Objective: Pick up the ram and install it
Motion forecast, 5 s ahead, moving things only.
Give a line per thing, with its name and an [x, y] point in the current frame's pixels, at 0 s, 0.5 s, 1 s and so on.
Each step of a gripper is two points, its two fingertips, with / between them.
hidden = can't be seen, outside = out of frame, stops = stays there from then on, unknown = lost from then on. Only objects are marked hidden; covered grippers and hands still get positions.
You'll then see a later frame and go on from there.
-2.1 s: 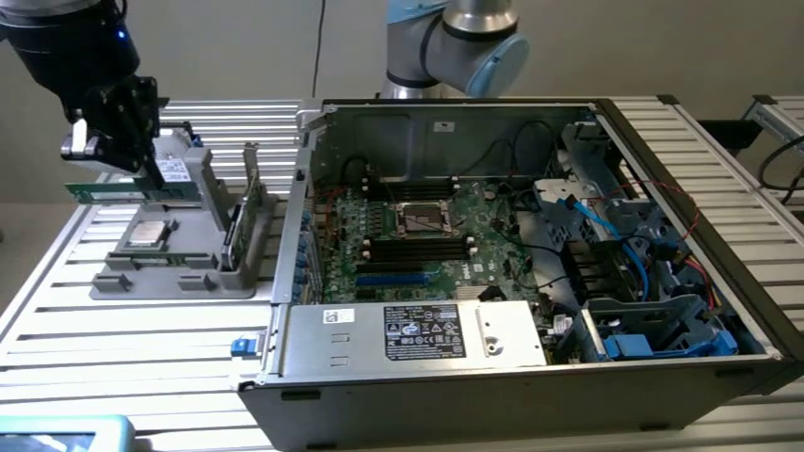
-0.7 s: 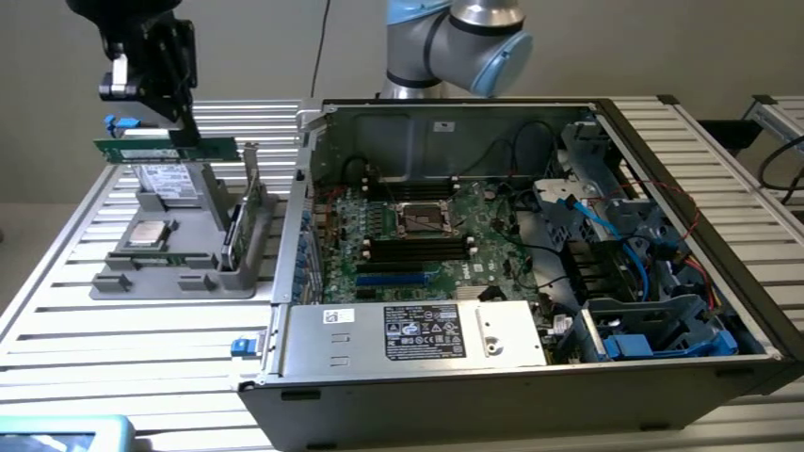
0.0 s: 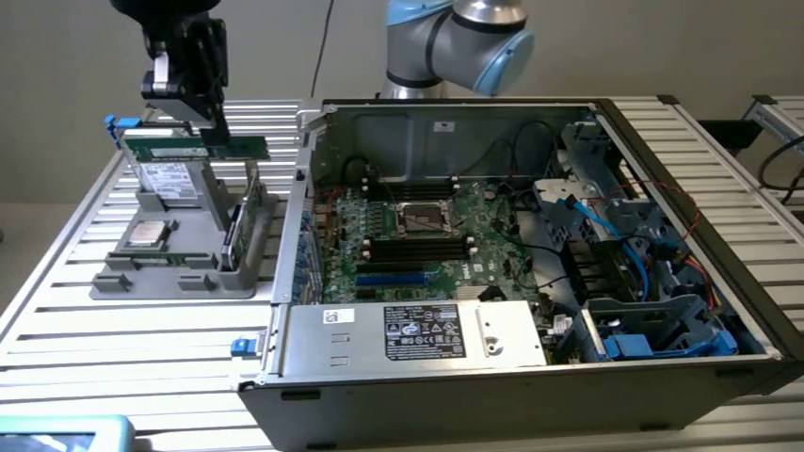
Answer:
green RAM stick: [197, 148] [221, 147] [245, 147] [268, 148] [292, 149] [316, 149] [339, 150] [361, 152] [381, 155] [394, 156] [402, 157]
gripper: [221, 142]/[220, 143] [244, 141]/[244, 142] [268, 140]/[268, 141] [293, 140]/[293, 141] [317, 142]/[317, 144] [340, 143]/[340, 144] [363, 144]/[362, 146] [385, 146]/[385, 147] [406, 149]/[406, 150] [418, 152]/[418, 154] [422, 151]/[423, 153]

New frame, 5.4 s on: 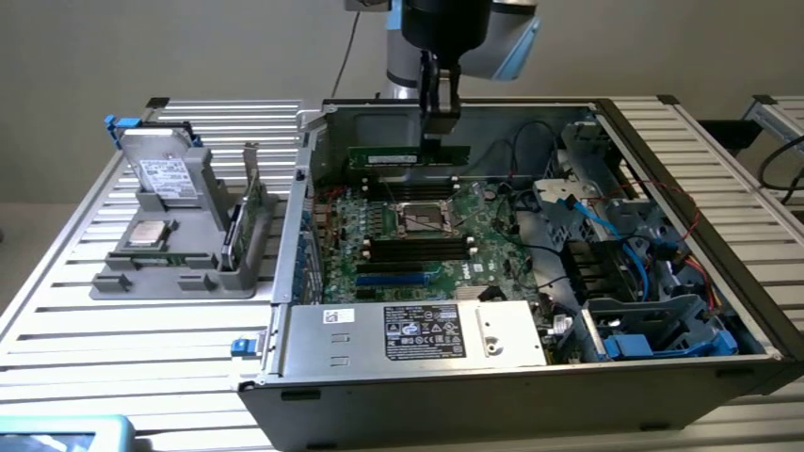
green RAM stick: [408, 157] [415, 158] [419, 160] [420, 162] [421, 164] [421, 166] [421, 169] [421, 175] [421, 179] stops
gripper: [430, 150]/[430, 152] [436, 151]/[437, 153] [438, 153]/[438, 154] [439, 156]/[439, 157] [440, 158]/[440, 159] [440, 159]/[440, 160] [439, 164]/[439, 165] [439, 169]/[439, 171] [440, 173]/[440, 174] [440, 177]/[440, 178] [439, 179]/[439, 180]

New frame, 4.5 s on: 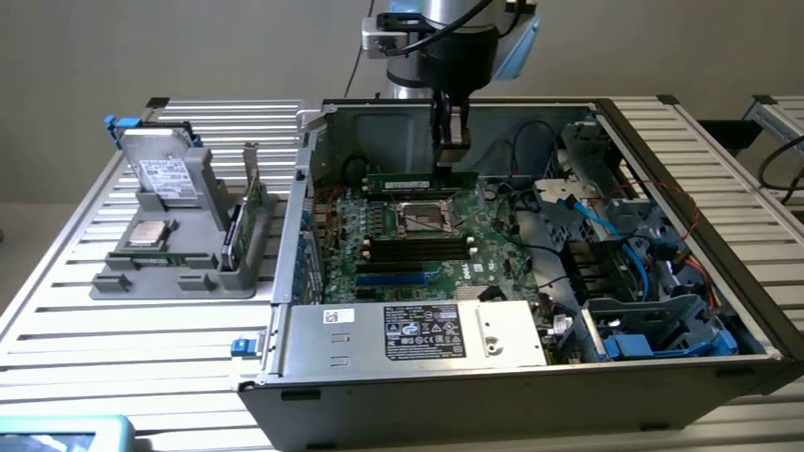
green RAM stick: [422, 183] [422, 185] [422, 187] [421, 189] [421, 191] [421, 195] [421, 199] [420, 204] [420, 209] [420, 213] [420, 216]
gripper: [440, 177]/[440, 178] [439, 179]/[439, 180] [438, 181]/[438, 182] [438, 183]/[438, 184] [438, 186]/[438, 187] [438, 189]/[438, 190] [437, 195]/[437, 196] [437, 200]/[437, 201] [436, 204]/[436, 205] stops

